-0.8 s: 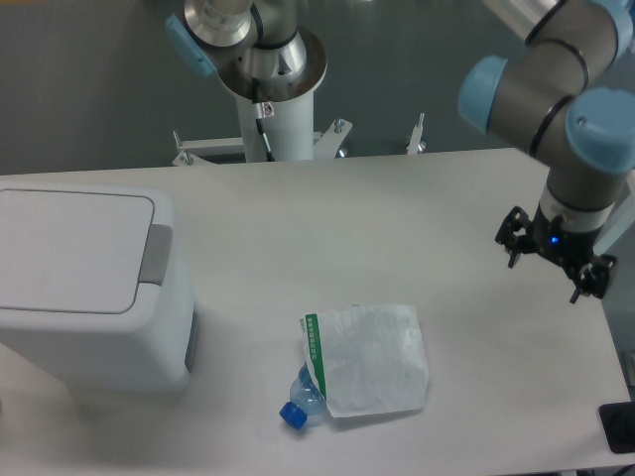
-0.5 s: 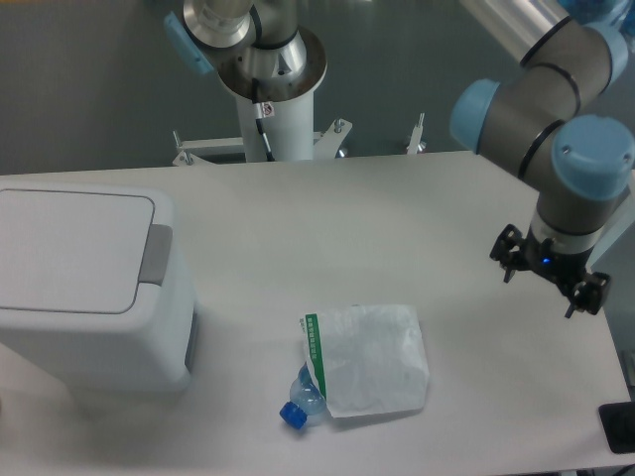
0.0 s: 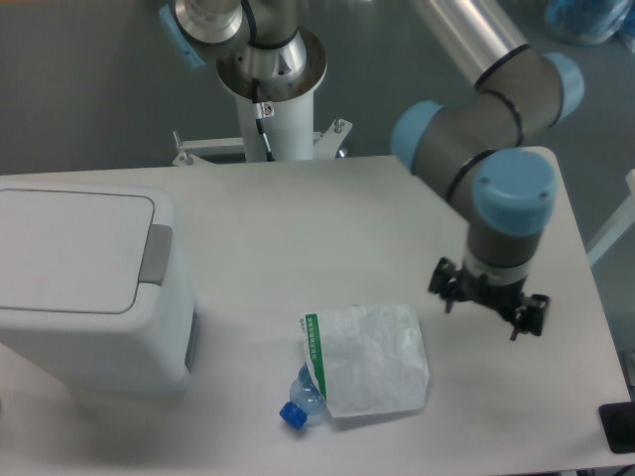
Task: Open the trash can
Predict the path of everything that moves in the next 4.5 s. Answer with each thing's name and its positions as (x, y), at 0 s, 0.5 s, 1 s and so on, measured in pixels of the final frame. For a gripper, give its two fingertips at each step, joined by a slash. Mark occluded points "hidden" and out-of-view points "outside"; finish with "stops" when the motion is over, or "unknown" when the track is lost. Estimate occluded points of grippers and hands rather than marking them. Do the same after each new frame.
white trash can lid: (71, 251) (71, 251) (71, 251) (71, 251) (71, 251) (71, 251) (47, 217) (13, 200) (6, 213) (6, 213)
gripper: (515, 331)/(455, 306) (439, 363)/(373, 353) (349, 337)/(281, 326) (276, 290)/(205, 271) (260, 278)/(187, 260) (243, 270)/(171, 253) (236, 277)/(164, 260) (233, 284)/(162, 268) (290, 278)/(214, 262) (437, 255)/(362, 240)

